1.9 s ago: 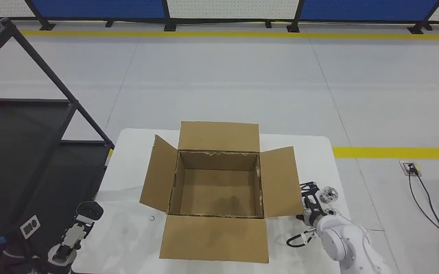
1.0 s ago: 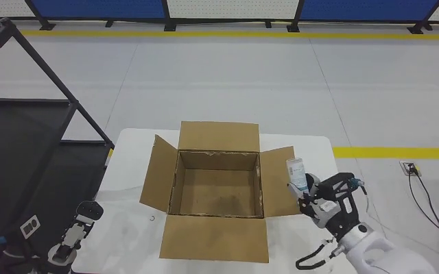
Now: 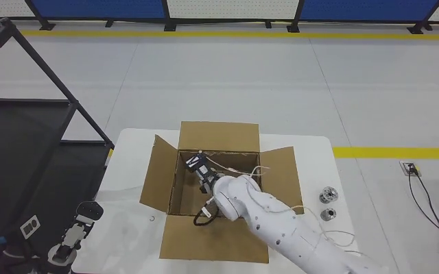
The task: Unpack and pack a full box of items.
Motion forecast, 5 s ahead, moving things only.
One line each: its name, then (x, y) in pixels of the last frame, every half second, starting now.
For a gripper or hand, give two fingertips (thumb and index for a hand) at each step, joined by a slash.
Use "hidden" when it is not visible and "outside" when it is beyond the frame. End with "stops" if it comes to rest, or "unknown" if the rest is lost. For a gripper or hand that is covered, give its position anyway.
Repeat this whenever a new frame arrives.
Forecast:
small metal cylinder: (329, 214) (329, 214) (329, 214) (329, 214) hidden hidden (329, 214) (328, 214) (334, 204) (306, 194) hidden
robot's right gripper: (202, 181)/(209, 176) (211, 186)/(218, 182) (200, 192)/(224, 176) (186, 196)/(217, 174) (244, 203)/(288, 175) (336, 211)/(383, 206) (321, 215)/(356, 214) (318, 216)/(340, 215) (327, 204)/(334, 203) (295, 194)/(304, 189) (213, 196)/(220, 190)

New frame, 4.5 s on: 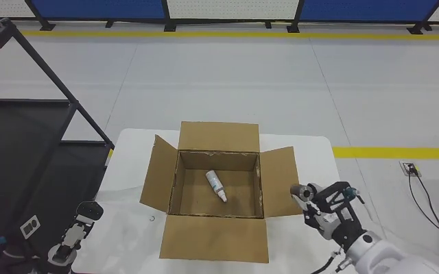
small metal cylinder: (306, 194) hidden hidden hidden hidden hidden (197, 190) stops
robot's right gripper: (295, 194)/(304, 189) (213, 196)/(220, 190) (198, 188)/(203, 183) (201, 191)/(210, 185) (193, 193)/(206, 182) (194, 187)/(207, 176) (190, 189)/(205, 174) (240, 185)/(271, 165) (327, 182)/(375, 185) (318, 194)/(353, 199) (315, 193)/(340, 197)

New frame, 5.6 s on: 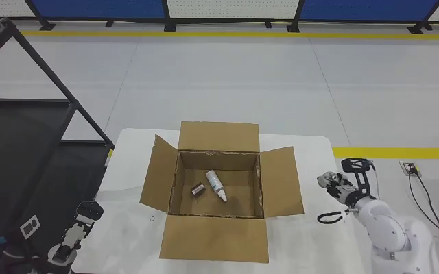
round metal flange with holes: (329, 180) (265, 179) (233, 179) hidden hidden (235, 182) stops
robot's left gripper: (95, 202)/(77, 229) (95, 202)/(77, 229) (95, 202)/(77, 229) (95, 202)/(77, 229) (95, 202)/(77, 229) (97, 201)/(81, 226) (132, 187)/(137, 207) (160, 189)/(172, 211) (186, 197)/(202, 220) (189, 199)/(205, 222) (188, 202)/(204, 223)
robot's right gripper: (320, 178)/(334, 179) (256, 182)/(273, 173) (222, 185)/(235, 176) (225, 185)/(236, 178) (216, 189)/(241, 174) (204, 205)/(235, 177) (204, 231)/(232, 188) (241, 198)/(272, 170) (301, 179)/(316, 179) (277, 190)/(285, 179) (233, 197)/(245, 179)

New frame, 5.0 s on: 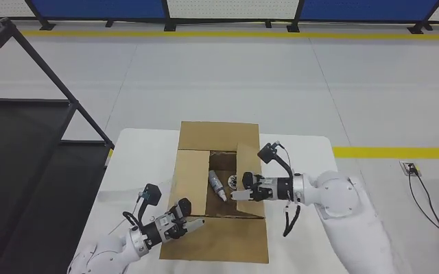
robot's left gripper: (188, 202)/(204, 223) (184, 200)/(201, 219) (184, 199)/(200, 216) (178, 192)/(192, 211) (137, 201)/(135, 231) (145, 236)/(146, 263) (171, 250)/outside (172, 247)/outside (171, 225)/(160, 263) (172, 201)/(173, 230) (176, 190)/(186, 211)
robot's right gripper: (233, 197)/(245, 179) (215, 204)/(231, 181) (210, 205)/(229, 182) (211, 198)/(229, 176) (215, 196)/(231, 170) (233, 151)/(252, 142) (244, 130)/(265, 134) (240, 133)/(255, 138) (241, 128)/(253, 130) (241, 130)/(250, 125) (238, 136)/(248, 132)

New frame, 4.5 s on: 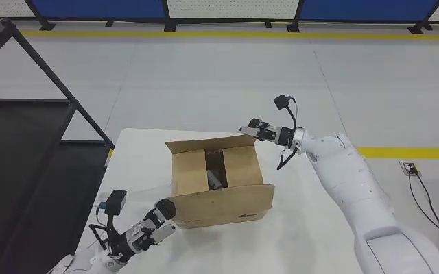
clear tape strip: (135, 196) (134, 196) (134, 196) (134, 196) (134, 196) (134, 196) (134, 196) (134, 196) (134, 196) (133, 194) (125, 188)
robot's left gripper: (172, 201)/(173, 230) (176, 190)/(186, 211) (178, 189)/(190, 210) (180, 185)/(194, 201) (179, 183)/(195, 195) (154, 171)/(164, 178) (115, 187)/(116, 187) (124, 194)/(130, 192) (145, 207)/(153, 197) (149, 195)/(145, 177) (136, 184)/(125, 168)
robot's right gripper: (241, 130)/(250, 125) (238, 136)/(248, 132) (234, 140)/(247, 139) (242, 138)/(252, 151) (239, 147)/(248, 162) (240, 156)/(247, 171) (240, 158)/(247, 173) (239, 159)/(246, 173) (239, 162)/(246, 176) (239, 164)/(247, 177) (237, 156)/(244, 173)

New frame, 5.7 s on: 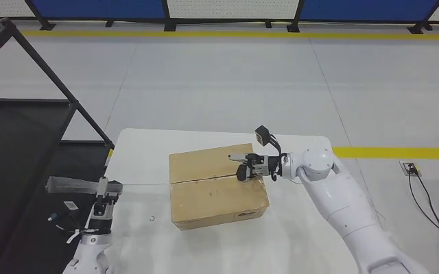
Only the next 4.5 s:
clear tape strip: (108, 188) (117, 179) (125, 169) (133, 160) (185, 151) (223, 173) (221, 205) stops
robot's left gripper: (114, 182)/(103, 178) (107, 181)/(98, 185) (112, 172)/(109, 182) (140, 163)/(143, 174) (171, 156)/(182, 165) (189, 155)/(205, 161) (182, 149)/(195, 155) (101, 159)/(102, 170) (107, 172)/(108, 184) (111, 173)/(111, 183)
robot's right gripper: (230, 155)/(238, 174) (229, 159)/(238, 176) (234, 156)/(241, 175) (239, 154)/(244, 173) (249, 154)/(251, 172) (269, 154)/(264, 171) (283, 160)/(275, 175) (288, 209)/(285, 224) (283, 210)/(282, 220) (284, 234)/(282, 225)

